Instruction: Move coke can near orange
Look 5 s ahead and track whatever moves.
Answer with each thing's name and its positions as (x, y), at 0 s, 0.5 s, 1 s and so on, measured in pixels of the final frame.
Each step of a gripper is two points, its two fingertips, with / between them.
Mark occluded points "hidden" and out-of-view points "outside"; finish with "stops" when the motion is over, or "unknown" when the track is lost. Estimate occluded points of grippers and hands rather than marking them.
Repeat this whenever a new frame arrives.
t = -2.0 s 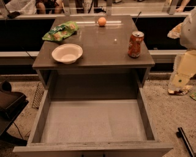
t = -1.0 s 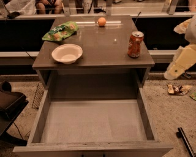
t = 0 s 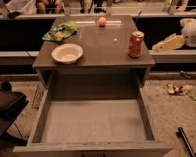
red coke can: (136, 44) (136, 44) (136, 44) (136, 44) (136, 44) (134, 44) (133, 43) (131, 42) (130, 37) (122, 25) (120, 17)
robot gripper: (153, 49)/(181, 22) (150, 46)/(180, 24) (145, 48)/(173, 29) (139, 50)/(164, 35) (132, 49)/(153, 39) (130, 46)/(145, 38) (129, 42)/(137, 37) (127, 41)/(136, 35) (126, 37)/(134, 32) (118, 24)/(127, 19) (116, 16)/(124, 11)

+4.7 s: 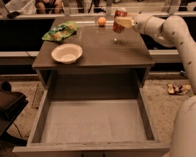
red coke can: (120, 21) (120, 15) (121, 9) (120, 9) (119, 9) (119, 11) (119, 15) (118, 17) (118, 18) (118, 20) (118, 20)
robot gripper: (116, 20)/(124, 15) (116, 14)/(125, 9) (117, 8)/(125, 3) (116, 9)/(124, 4) (114, 9)/(123, 4) (114, 11)/(122, 6) (114, 15)/(123, 10) (113, 17)/(122, 13) (110, 18)/(125, 13) (107, 20)/(131, 12) (106, 20)/(133, 12)

